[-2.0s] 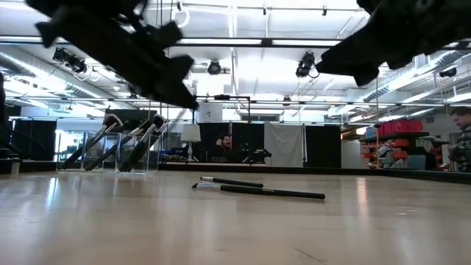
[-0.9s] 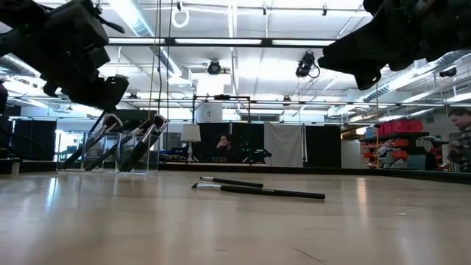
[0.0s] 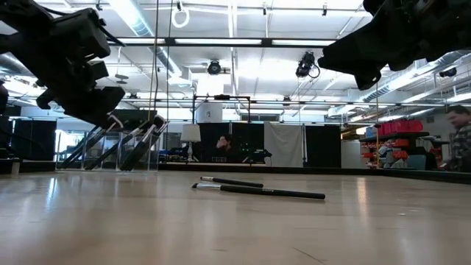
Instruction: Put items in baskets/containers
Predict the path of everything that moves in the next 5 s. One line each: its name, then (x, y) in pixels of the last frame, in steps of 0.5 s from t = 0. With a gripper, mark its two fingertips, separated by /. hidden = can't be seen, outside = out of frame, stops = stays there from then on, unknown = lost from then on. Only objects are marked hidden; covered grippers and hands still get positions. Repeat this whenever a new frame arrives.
thin black makeup brush: (86, 137) (96, 139) (102, 140) stops
small black brush with silver ferrule: (232, 182) (232, 182) (232, 182) (232, 182) (232, 182) (234, 181) (235, 180) (283, 173) (307, 95) (334, 50) (339, 44)
clear acrylic brush holder: (107, 151) (113, 152) stops
robot's left gripper: (105, 125)/(107, 126) (100, 132)/(108, 133) (124, 100)/(131, 99) (175, 68)/(178, 66) (181, 90)/(185, 89) (182, 92)/(186, 91) (182, 92)/(186, 91) (181, 90)/(184, 89) (223, 97)/(225, 96) (319, 46)/(326, 34) (318, 18)/(328, 0)
robot's right gripper: (324, 54)/(319, 63) (324, 55)/(319, 63) (323, 55)/(319, 63) (317, 75)/(314, 82) (243, 141)/(248, 143) (222, 181)/(227, 179) (239, 195)/(239, 195) (267, 179)/(267, 179) (303, 108)/(303, 108) (324, 39)/(324, 40) (330, 35)/(329, 35)

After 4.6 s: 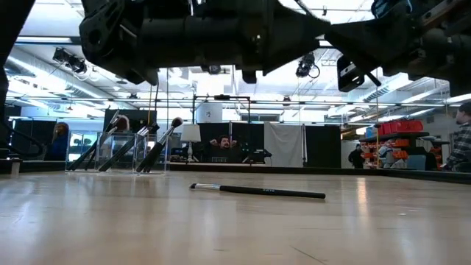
small black brush with silver ferrule: (339, 43) (339, 44) (339, 45) hidden (160, 107) (156, 135) (156, 146) stops
robot's left gripper: (319, 43)/(329, 28) (317, 14)/outside (320, 23)/(321, 21) (198, 68)/(199, 68) (166, 101)/(168, 101) (163, 113)/(167, 115) (168, 96)/(178, 96) (197, 47)/(207, 42) (198, 85)/(211, 79) (149, 57)/(159, 36) (151, 65)/(162, 40)
robot's right gripper: (328, 36)/(327, 36) (330, 35)/(329, 35) (329, 40)/(325, 44) (334, 36)/(322, 49) (334, 41)/(322, 54) (334, 44)/(322, 56) (334, 49)/(322, 61) (340, 59)/(327, 71) (297, 125)/(289, 132) (258, 204)/(261, 197) (282, 218)/(282, 218)

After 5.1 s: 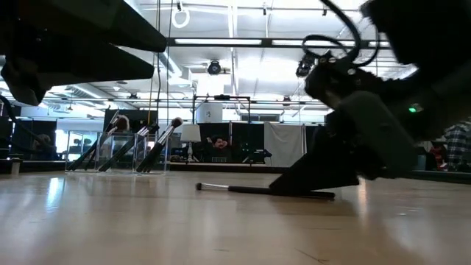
angled black brush with white lettering: (265, 191) hidden hidden hidden hidden (271, 1) (222, 21) (174, 69) (137, 94) (117, 92) (102, 112)
robot's left gripper: (153, 70)/(164, 45) (243, 61)/(264, 34) outside outside outside outside outside (181, 85)/(182, 86) (149, 97)/(150, 98) (113, 90)/(114, 91) (106, 105)/(107, 106)
robot's right gripper: (289, 218)/(289, 218) (375, 46)/(374, 47) outside outside outside outside outside (388, 7)/(377, 17) (285, 75)/(286, 76) (267, 86)/(268, 88) (274, 87)/(273, 89)

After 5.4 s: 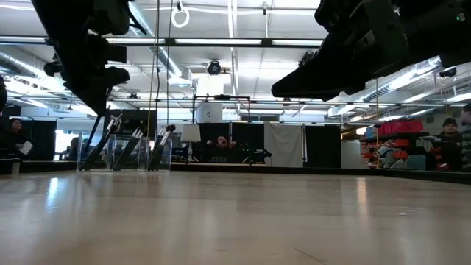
thin black makeup brush: (104, 141) (102, 141) (101, 141) (101, 141) (102, 141) (103, 141) (110, 141) (116, 142) (120, 143) stops
small black brush with silver ferrule: (157, 148) (155, 148) (155, 148) (155, 148) (155, 148) (156, 148) (160, 148) (164, 148) (167, 148) (170, 148) (172, 148)
angled black brush with white lettering: (98, 120) (87, 130) (81, 138) (78, 144) (80, 144) (82, 144) (94, 143) (105, 142) (113, 142) stops
clear acrylic brush holder: (124, 153) (122, 153) (121, 153) (121, 153) (123, 153) (124, 153) (128, 153) (133, 153) stops
robot's left gripper: (102, 113)/(104, 114) (91, 120)/(95, 121) (96, 107)/(110, 107) (154, 90)/(163, 84) (152, 126)/(164, 126) (159, 142)/(169, 142) (165, 146)/(173, 145) (167, 146)/(172, 144) (170, 126)/(175, 122) (165, 136)/(165, 135) (176, 140)/(177, 140)

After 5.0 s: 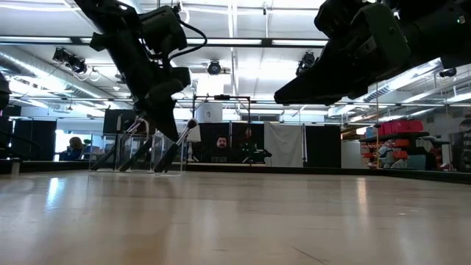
robot's left gripper: (176, 140)/(177, 140) (199, 118)/(200, 118) (218, 105)/(219, 104) (220, 103)/(220, 102) (220, 103)/(220, 102) (228, 89)/(228, 88) (185, 56)/(185, 56) (130, 44)/(130, 44) (119, 63)/(119, 63) stops
robot's right gripper: (277, 96)/(276, 98) (306, 62)/(306, 62) (364, 52)/(364, 52) (378, 64)/(378, 64) (382, 66)/(382, 66) (382, 65)/(381, 66) (382, 64)/(380, 65) (382, 64)/(380, 65) (382, 64)/(380, 65) (382, 64)/(380, 66) (384, 60)/(382, 62)

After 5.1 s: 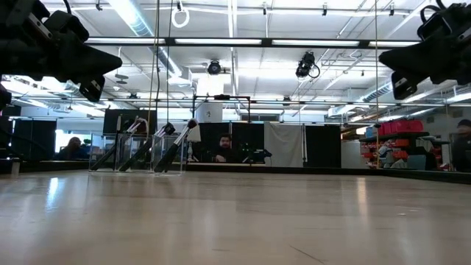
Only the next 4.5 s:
robot's right gripper: (384, 57)/(382, 58) (372, 68)/(371, 69) (368, 70)/(367, 71) stops

